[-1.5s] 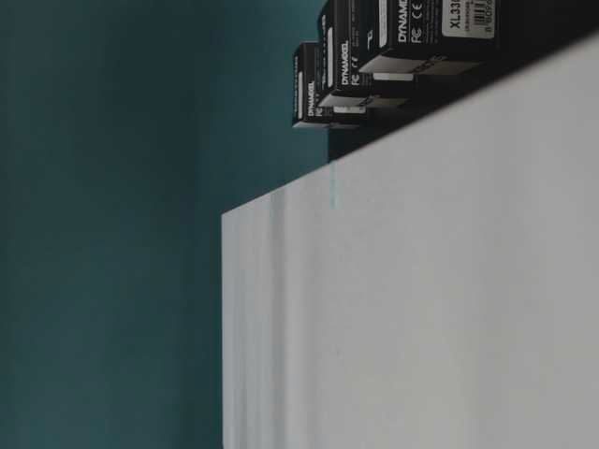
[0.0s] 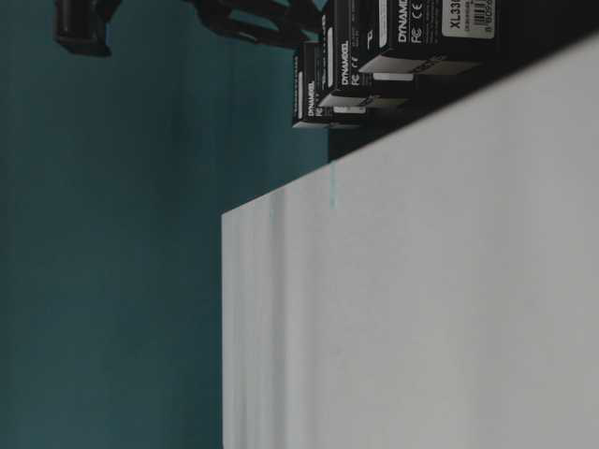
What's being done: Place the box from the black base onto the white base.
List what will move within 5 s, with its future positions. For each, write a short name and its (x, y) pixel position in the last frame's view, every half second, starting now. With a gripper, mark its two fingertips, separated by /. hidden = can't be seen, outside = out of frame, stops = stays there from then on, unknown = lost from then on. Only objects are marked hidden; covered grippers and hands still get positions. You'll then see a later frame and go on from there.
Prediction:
black Dynamixel box: (331, 85) (323, 85) (315, 85) (307, 85) (207, 131) (163, 196) (173, 237) (188, 249) (194, 250) stops
black robot gripper: (335, 36)/(320, 51) (329, 48)/(317, 60) (323, 61)/(314, 69) (316, 74)/(311, 78) (213, 124)/(209, 126) (169, 192)/(166, 191) (180, 234)/(176, 232) (196, 246)/(191, 243) (201, 247)/(197, 244) (211, 247)/(201, 243) (221, 247)/(206, 242)

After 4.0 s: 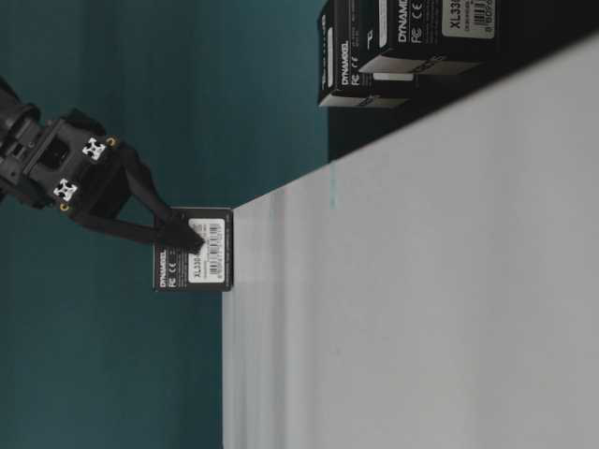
black robot gripper: (201, 247)/(197, 244) (211, 247)/(201, 243) (221, 247)/(206, 242) (203, 201)/(192, 192) (178, 143)/(173, 127) (153, 84)/(154, 62) (121, 34)/(125, 22) (98, 4)/(104, 0) outside outside outside

